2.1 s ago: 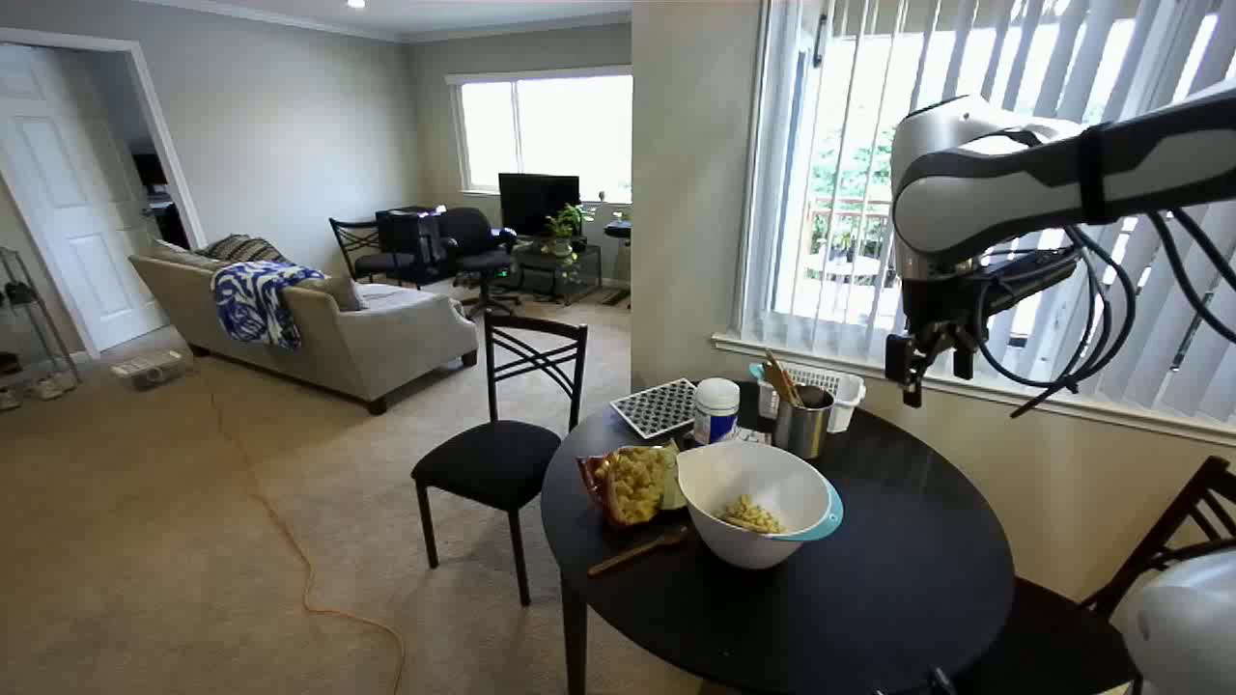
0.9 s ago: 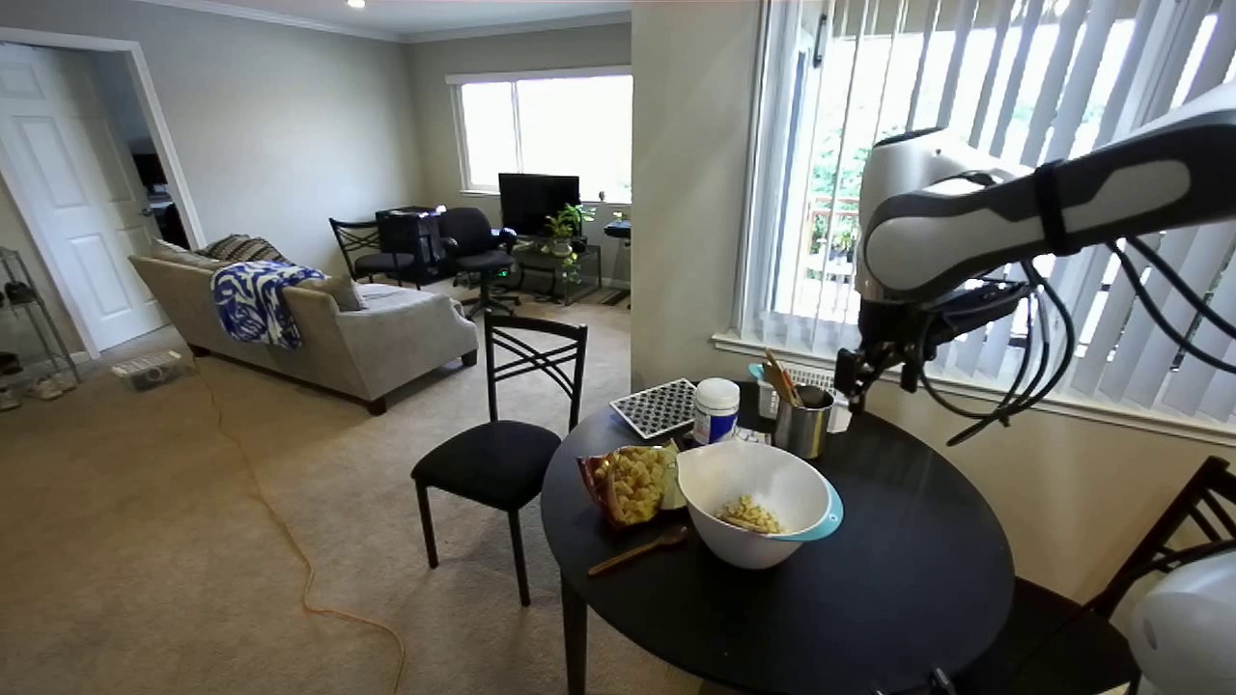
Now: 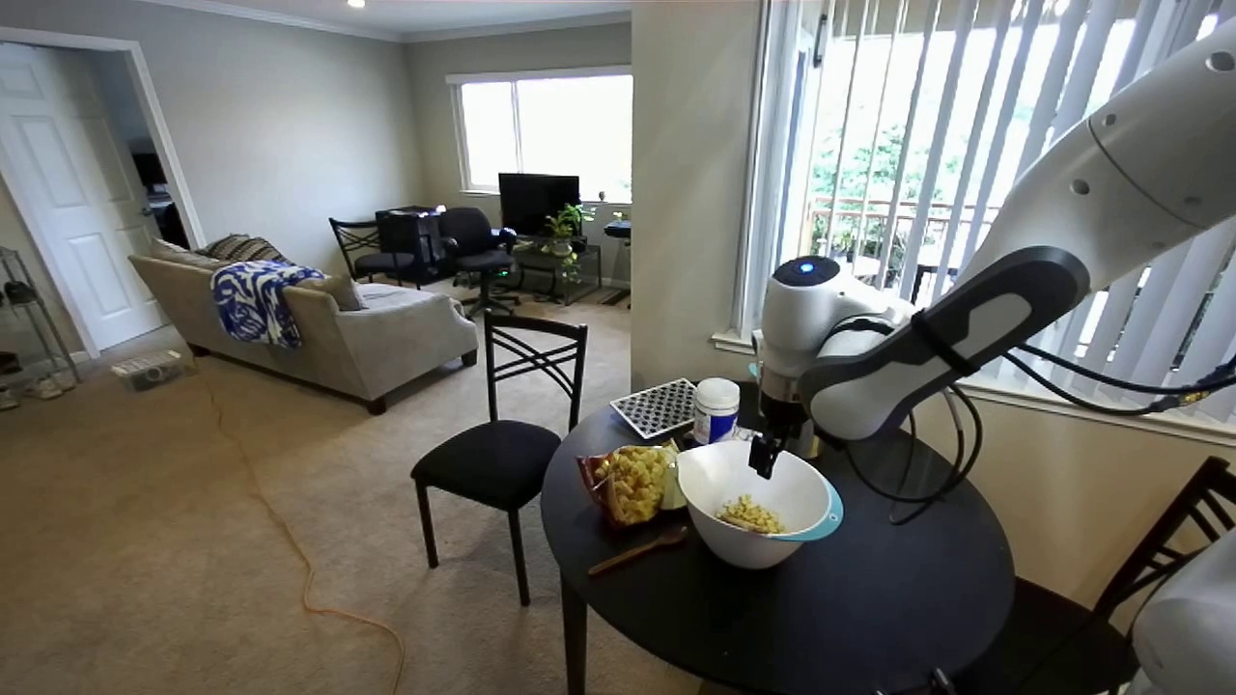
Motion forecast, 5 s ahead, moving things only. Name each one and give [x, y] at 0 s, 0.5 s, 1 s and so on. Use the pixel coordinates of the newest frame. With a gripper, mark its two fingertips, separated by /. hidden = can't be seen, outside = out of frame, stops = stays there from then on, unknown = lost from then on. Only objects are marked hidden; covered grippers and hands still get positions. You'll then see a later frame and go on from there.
gripper: [791, 437]/[765, 473] [792, 436]/[765, 472] [791, 436]/[765, 472] [789, 434]/[767, 474] [797, 443]/[781, 490] [783, 464]/[772, 512] [782, 465]/[771, 513] [771, 483]/[763, 533] [766, 486]/[759, 537] [765, 499]/[759, 549] [760, 509]/[753, 559]

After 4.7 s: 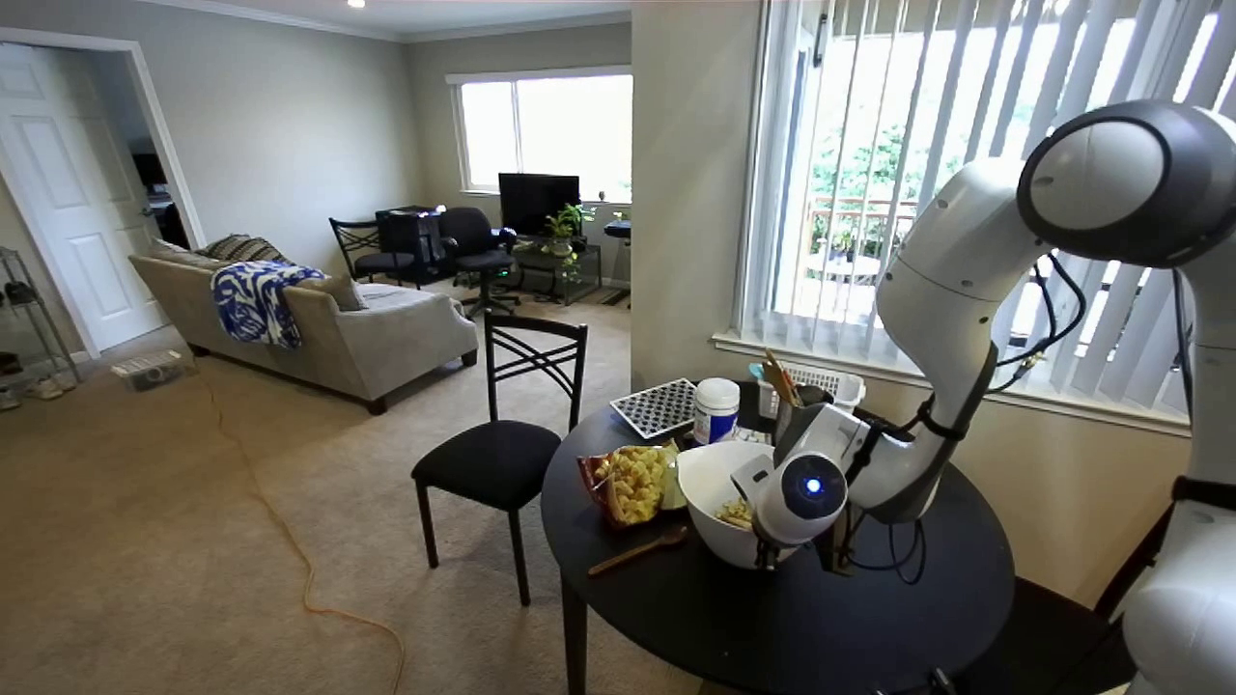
wooden slotted spoon: [753, 529] [753, 529] [753, 529] [753, 529] [753, 527] [754, 521] [756, 512] [754, 504] [749, 499] [746, 483] [743, 454]
gripper: [765, 509]/[759, 559] [758, 505]/[750, 555] [758, 497]/[751, 547] [764, 504]/[759, 542] [759, 516]/[757, 529] [756, 512]/[754, 519] [767, 505]/[766, 511] [766, 486]/[766, 492] [758, 484]/[759, 490] [749, 474]/[751, 479] [742, 423]/[745, 428]

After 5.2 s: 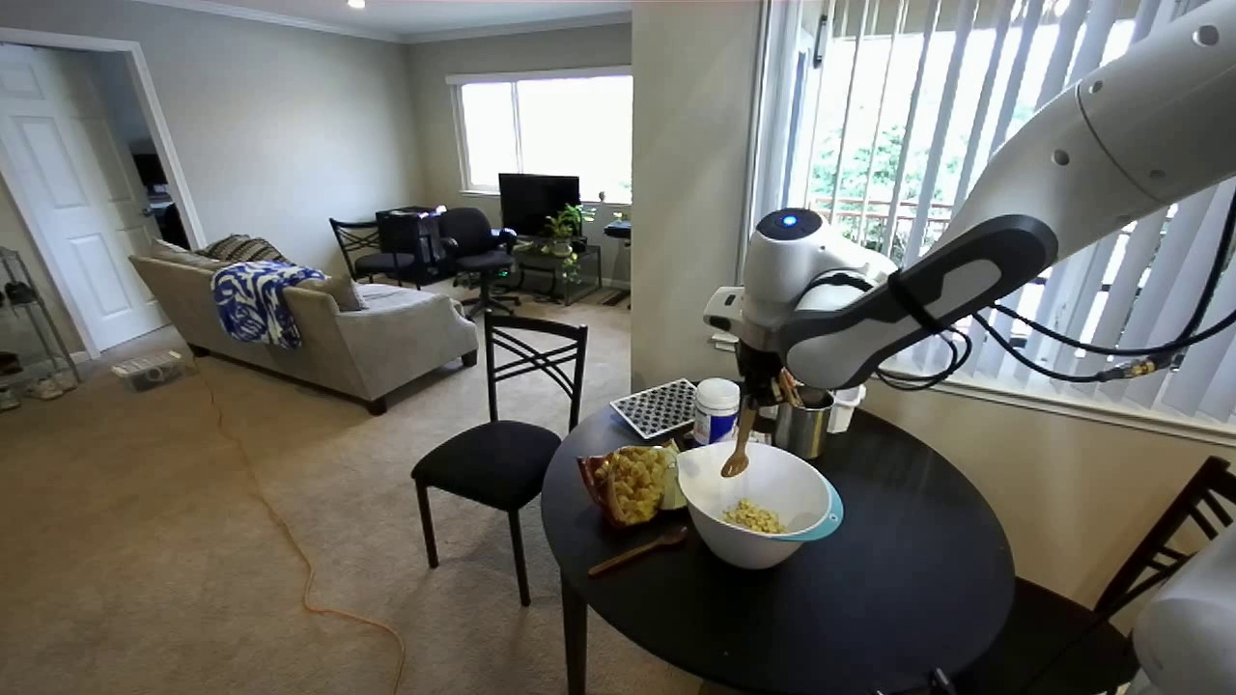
wooden slotted spoon: [742, 442] [747, 448] [753, 455] [757, 462] [747, 477] [755, 482] [759, 491] [740, 489] [718, 485] [715, 467] [726, 465]
gripper: [751, 401]/[754, 406] [764, 416]/[767, 421] [763, 414]/[765, 419] [764, 418]/[767, 423] [754, 429]/[758, 433] [756, 435]/[761, 439] [759, 453]/[764, 456] [741, 462]/[747, 465] [709, 454]/[714, 457] [709, 436]/[714, 439] [720, 430]/[725, 434]

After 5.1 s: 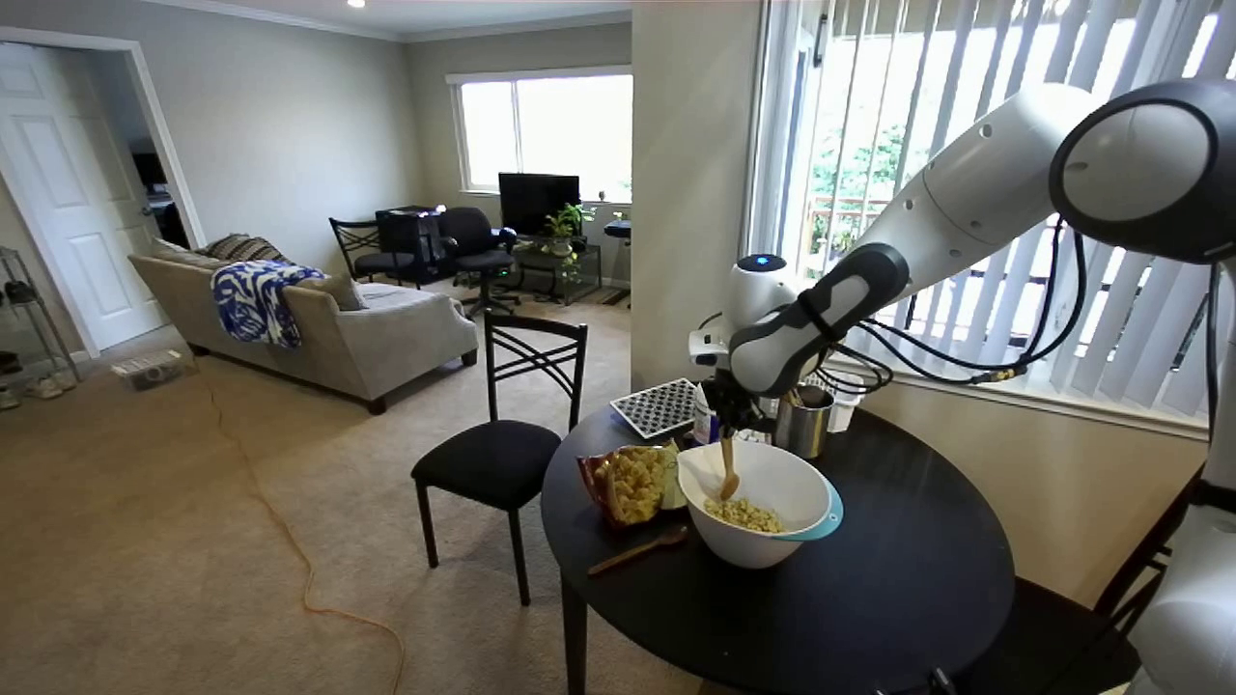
wooden slotted spoon: [728, 465] [752, 478] [777, 488] [797, 484] [765, 478] [736, 468] [744, 451] [772, 443] [788, 459] [788, 481] [778, 495]
white bowl with blue rim: [757, 502] [759, 499] [764, 495] [782, 490] stops
loose yellow pasta: [744, 515] [750, 513] [758, 511] [777, 507] [772, 505] stops
gripper: [723, 432]/[727, 435] [745, 448]/[749, 452] [773, 451]/[778, 454] [794, 445]/[800, 447] [758, 455]/[764, 458] [726, 437]/[730, 441] [735, 422]/[739, 425] [759, 421]/[763, 425] [774, 433]/[779, 437] [782, 460]/[787, 464] [769, 476]/[774, 479]

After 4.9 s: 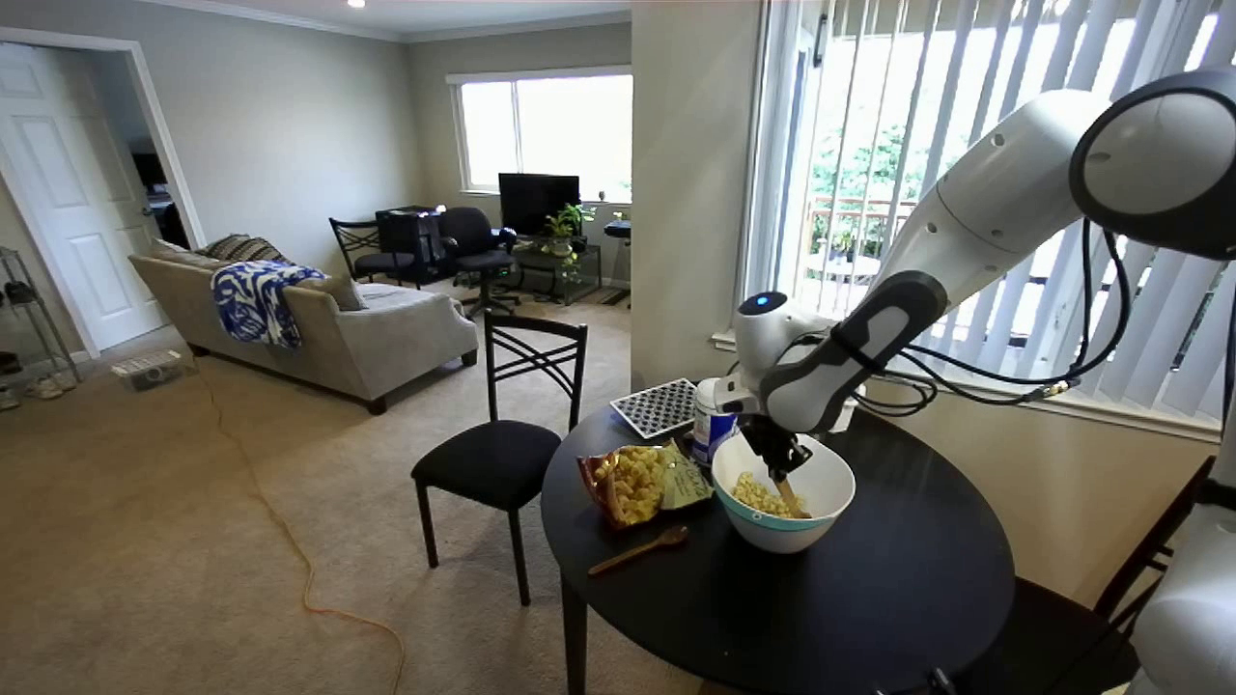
wooden slotted spoon: [788, 496] [752, 489] [741, 462] [749, 416] [752, 425] [752, 438] [751, 453] [749, 468] [732, 471] [763, 478] [785, 475]
gripper: [776, 474]/[781, 477] [743, 466]/[748, 469] [730, 438]/[735, 441] [737, 380]/[741, 383] [741, 387]/[744, 391] [733, 397]/[736, 401] [742, 414]/[743, 417] [732, 421]/[733, 425] [715, 421]/[717, 424] [743, 433]/[746, 436] [776, 426]/[779, 428]

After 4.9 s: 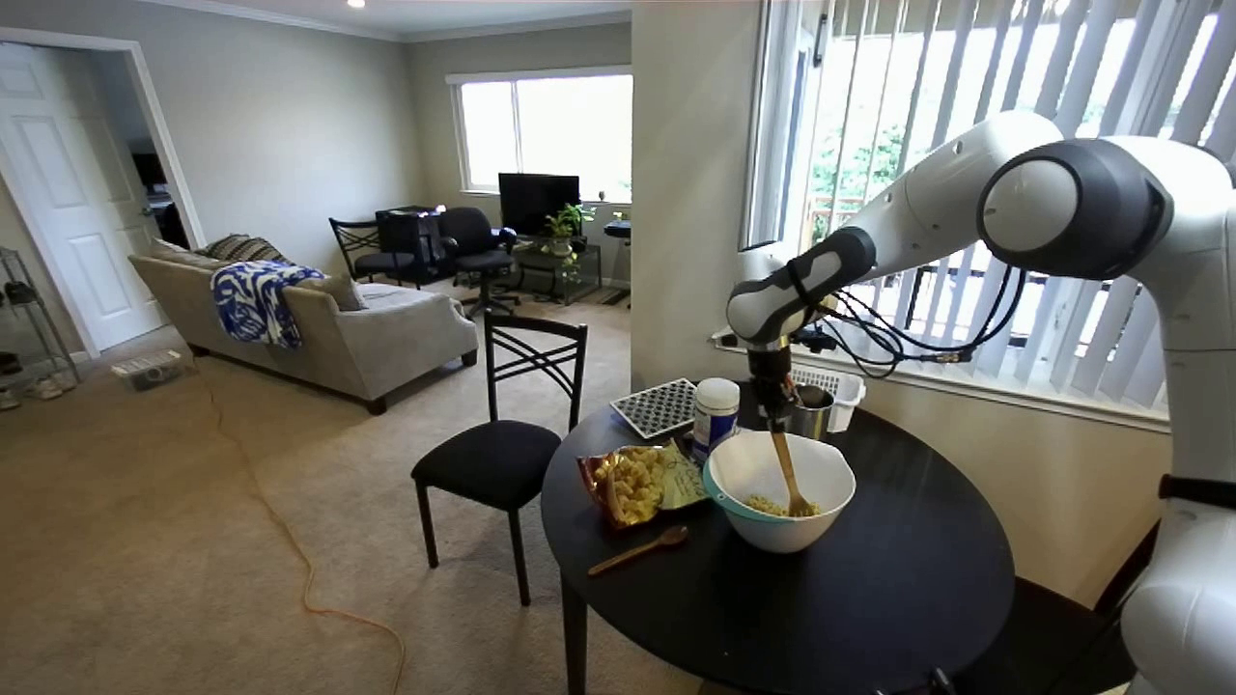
wooden slotted spoon: [790, 479] [750, 452] [737, 453] [737, 463] [746, 474] [759, 477] [766, 477] [758, 473] [750, 469] [752, 471] [767, 478]
gripper: [776, 429]/[779, 431] [745, 402]/[747, 405] [721, 399]/[723, 403] [725, 419]/[728, 422] [729, 432]/[732, 435] [754, 444]/[757, 446] [757, 435]/[760, 438] [750, 420]/[753, 423] [732, 424]/[734, 427] [732, 430]/[734, 433] [750, 439]/[752, 442]

